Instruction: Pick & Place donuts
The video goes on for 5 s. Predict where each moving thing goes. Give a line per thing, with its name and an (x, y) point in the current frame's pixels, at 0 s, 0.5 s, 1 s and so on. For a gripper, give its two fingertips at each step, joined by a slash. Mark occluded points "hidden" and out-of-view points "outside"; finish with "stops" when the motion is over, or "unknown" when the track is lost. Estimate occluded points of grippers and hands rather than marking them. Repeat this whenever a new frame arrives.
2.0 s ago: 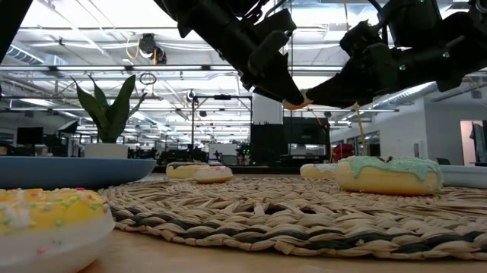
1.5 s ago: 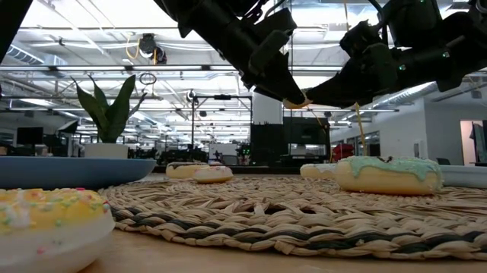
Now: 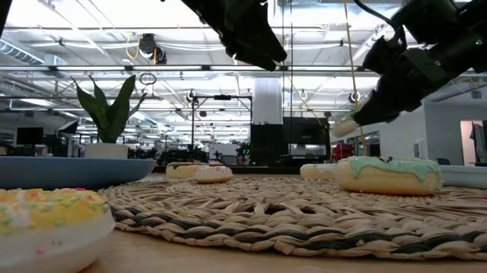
robot's left gripper: (278, 68)/(287, 59) (277, 69)/(286, 61) (276, 69)/(285, 62) (277, 69)/(285, 61) (276, 70)/(285, 62) (276, 70)/(285, 62) (276, 70)/(284, 62) (276, 71)/(276, 59) (275, 71)/(275, 58) (255, 62)/(257, 44) (212, 40)/(205, 12)
robot's right gripper: (351, 123)/(350, 126) (383, 147)/(383, 148) (398, 162)/(398, 162) (399, 168)/(399, 169) (399, 166)/(399, 170) (399, 159)/(398, 165) (376, 111)/(372, 121) (386, 46)/(368, 62) (399, 37)/(381, 51) (403, 36)/(384, 50) (388, 64)/(377, 74)

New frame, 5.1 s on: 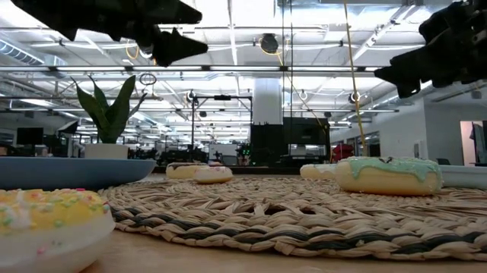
robot's left gripper: (211, 46)/(204, 16) (211, 51)/(204, 24) (164, 84)/(143, 38) outside outside outside outside outside outside outside outside

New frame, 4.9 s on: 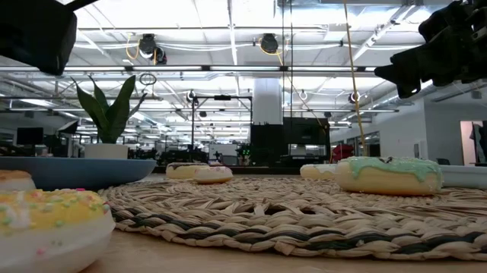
orange iced donut: (3, 188) (27, 187) (45, 187) (43, 187) (43, 187) (43, 187) (59, 181) (76, 180) (145, 101) (252, 74) (275, 75)
robot's left gripper: outside outside (57, 181)/(36, 177) (66, 178)/(25, 180) (49, 201)/outside (46, 201)/outside (52, 202)/(24, 208) (54, 210)/(29, 208) (146, 126)/(136, 104) (249, 92)/(254, 80) (272, 88)/(275, 81)

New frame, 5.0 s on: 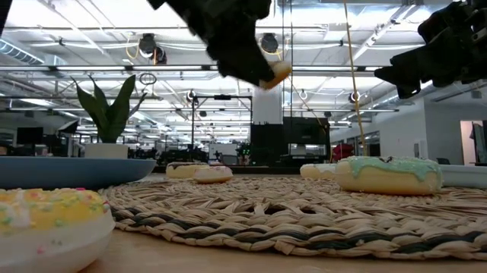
orange iced donut: (275, 75) (273, 83) (278, 96) (283, 93) (282, 93) (282, 93) (281, 94) (281, 95) (289, 90) (344, 114) (400, 130)
robot's left gripper: (272, 88)/(275, 81) (267, 90)/(270, 86) (276, 107)/(278, 104) (278, 102)/(279, 100) (277, 102)/(278, 100) (275, 103)/(276, 101) (274, 103)/(275, 102) (274, 103)/(276, 101) (276, 90)/(277, 86) (284, 51)/(285, 44) (281, 50)/(281, 43)
robot's right gripper: (389, 63)/(377, 74) (387, 53)/(375, 64) (365, 59)/(357, 69) (317, 80)/(314, 87) (294, 77)/(288, 88) (284, 93)/(279, 101) (284, 96)/(280, 102) (283, 97)/(280, 101) (286, 92)/(285, 94) (339, 114)/(337, 115) (404, 131)/(402, 133)

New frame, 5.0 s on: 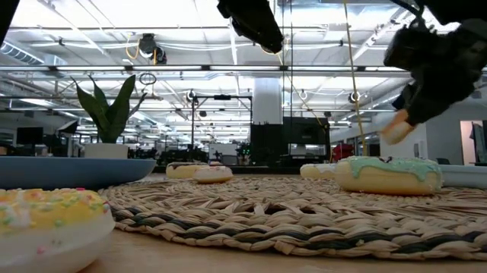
orange iced donut: (399, 127) (412, 156) (415, 159) hidden hidden hidden hidden hidden hidden hidden hidden
robot's left gripper: (281, 50)/(281, 43) (282, 51)/(283, 44) (283, 50)/(284, 43) (283, 50)/(284, 43) (288, 31)/(288, 21) (263, 41)/(260, 33) (189, 87)/(185, 81) (194, 153)/(189, 154) (203, 162)/(200, 162) stops
robot's right gripper: (402, 128)/(400, 130) (409, 158)/(407, 160) (424, 163)/(412, 170) (423, 153)/(403, 165) (413, 93)/(389, 112) (413, 55)/(386, 77) stops

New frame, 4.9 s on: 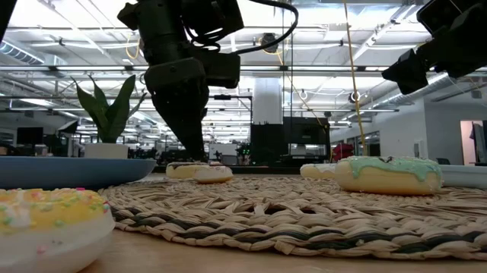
pale pink sprinkled donut: (213, 174) (218, 173) (224, 174) (225, 174) (227, 174) (230, 174) (233, 174) (237, 174) (240, 174) (244, 174) (255, 174)
robot's left gripper: (203, 162)/(202, 162) (197, 185)/(195, 188) (207, 183)/(204, 186) (206, 184)/(204, 186) (207, 183)/(209, 184) (215, 179)/(218, 182) (217, 179)/(219, 181) (223, 177)/(227, 177) (225, 176)/(228, 177) (231, 173)/(232, 174) (256, 146)/(257, 146)
robot's right gripper: (413, 54)/(385, 74) (411, 47)/(383, 68) stops

